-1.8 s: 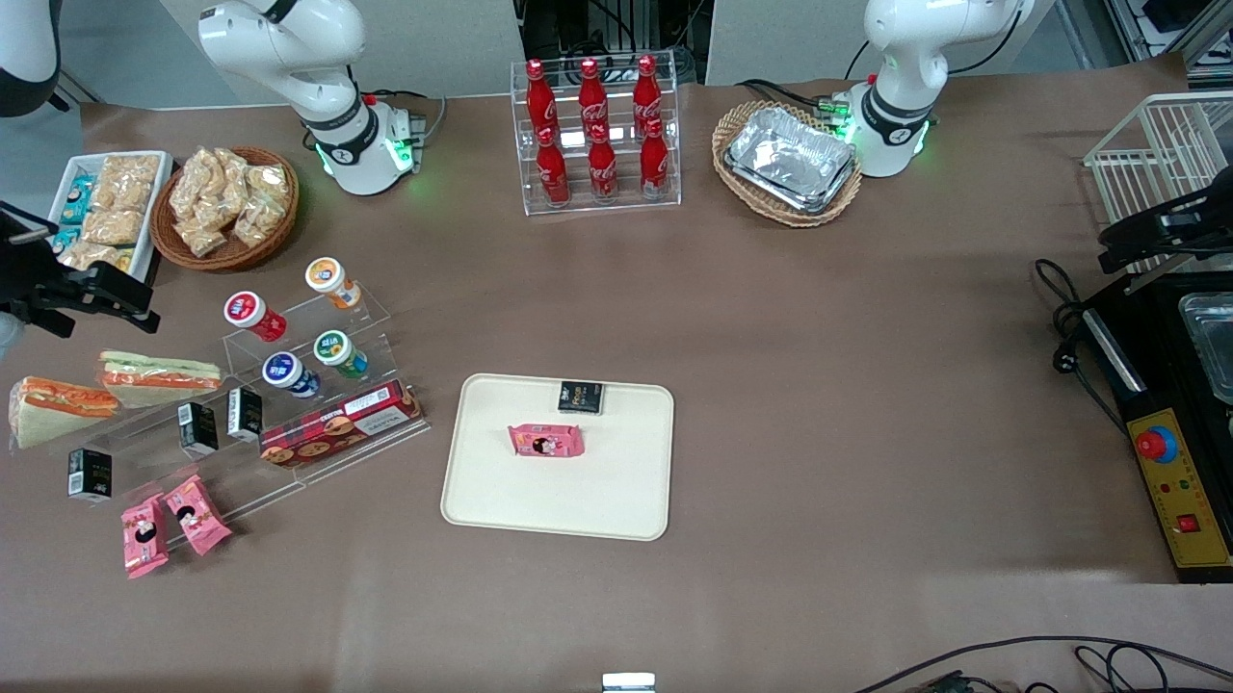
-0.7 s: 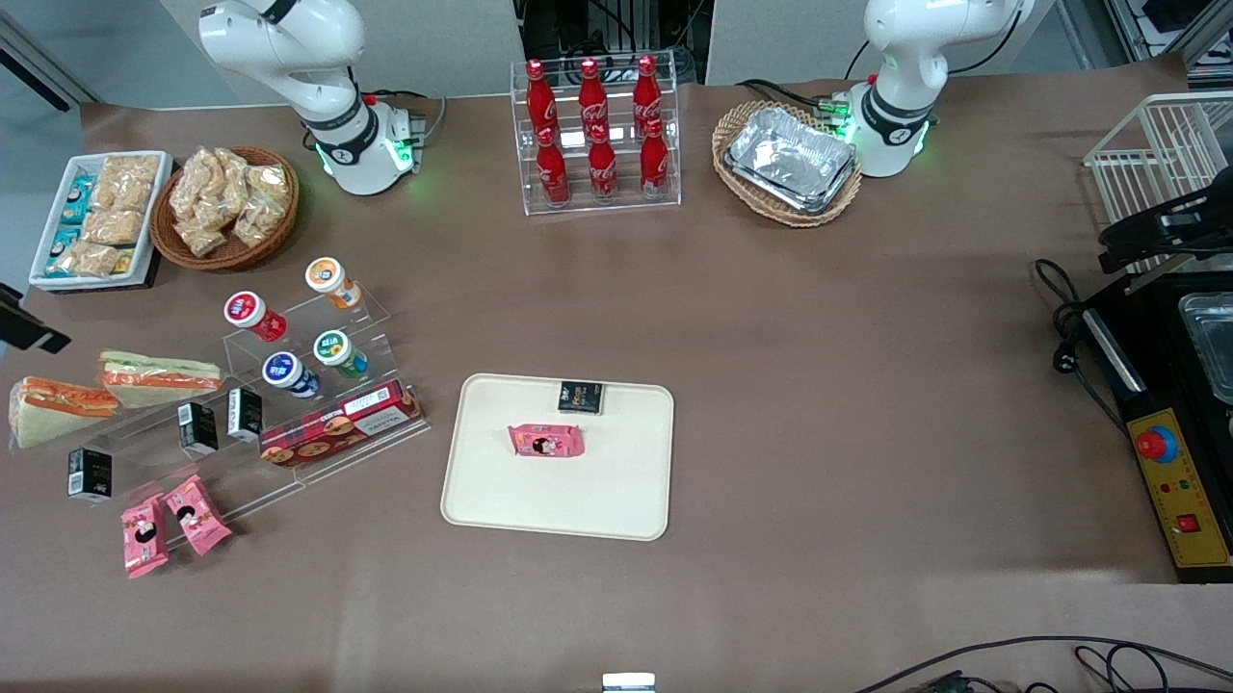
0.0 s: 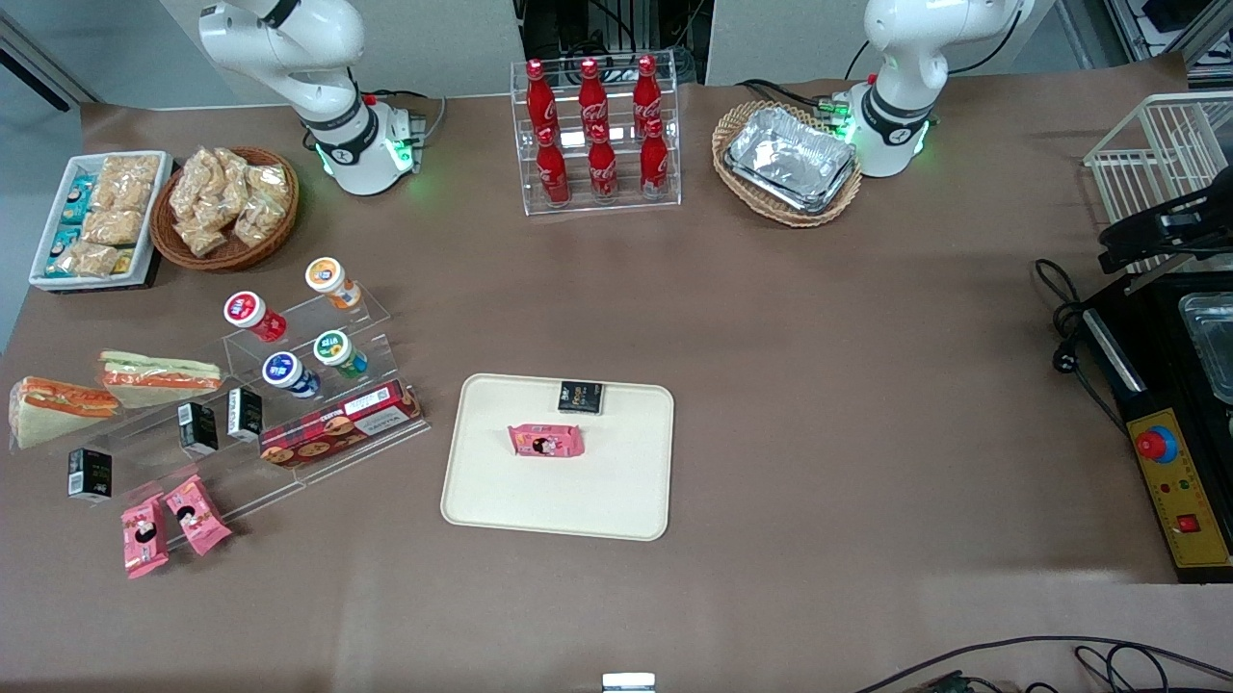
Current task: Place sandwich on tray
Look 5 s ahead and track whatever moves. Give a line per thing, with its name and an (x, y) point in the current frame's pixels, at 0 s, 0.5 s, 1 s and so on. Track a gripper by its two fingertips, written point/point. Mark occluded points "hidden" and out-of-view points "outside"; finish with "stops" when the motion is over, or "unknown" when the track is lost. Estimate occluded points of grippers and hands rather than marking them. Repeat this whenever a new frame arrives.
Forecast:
wrapped triangular sandwich: (62, 408) (62, 408) (62, 408) (62, 408) (62, 408) (62, 408) (62, 408) (62, 408) (60, 406) (50, 417) (69, 433)
gripper: outside outside outside outside outside (13, 374)/(13, 424) (17, 377)/(17, 427) (40, 379)/(36, 426) (47, 396)/(46, 416) outside (52, 429)/(51, 441)

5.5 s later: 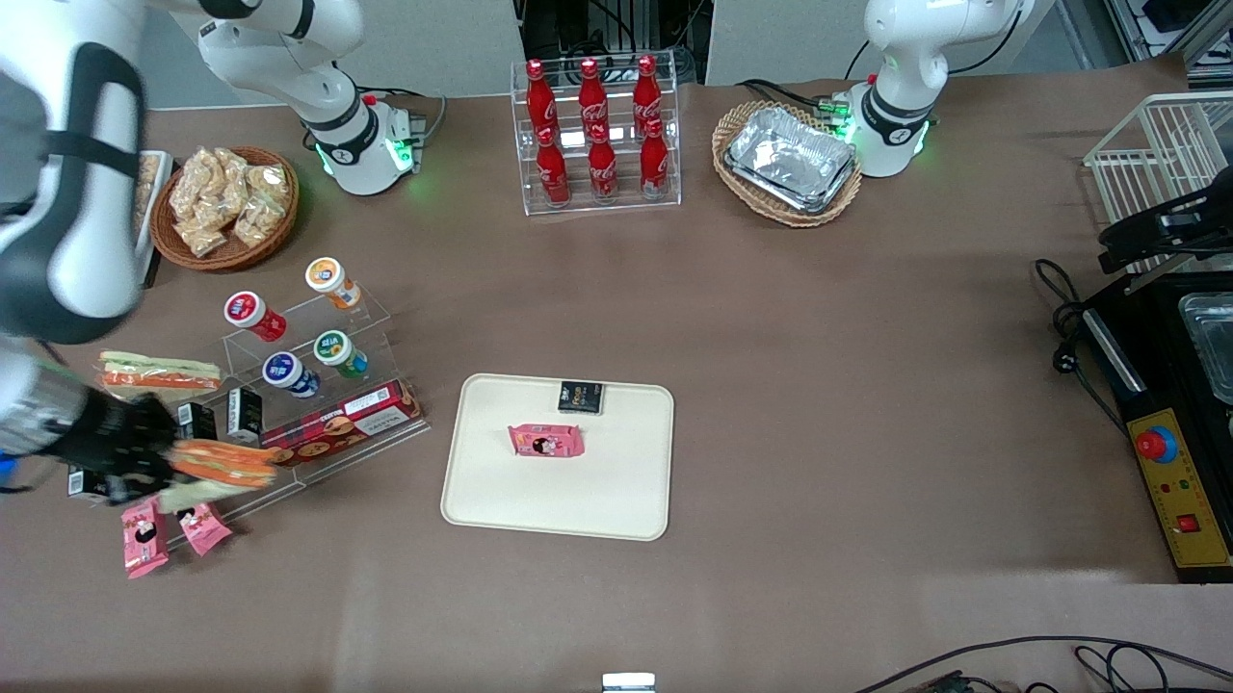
wrapped triangular sandwich: (212, 472) (353, 472) (487, 472) (507, 475) (528, 478) stops
gripper: (205, 466)/(203, 479) (371, 479)/(370, 492) (493, 464)/(493, 475) (539, 461)/(540, 471) (536, 469)/(538, 488) (528, 461)/(533, 511) (483, 418)/(510, 467) (404, 373)/(450, 415) (279, 334)/(337, 367) (187, 321)/(250, 347) unknown

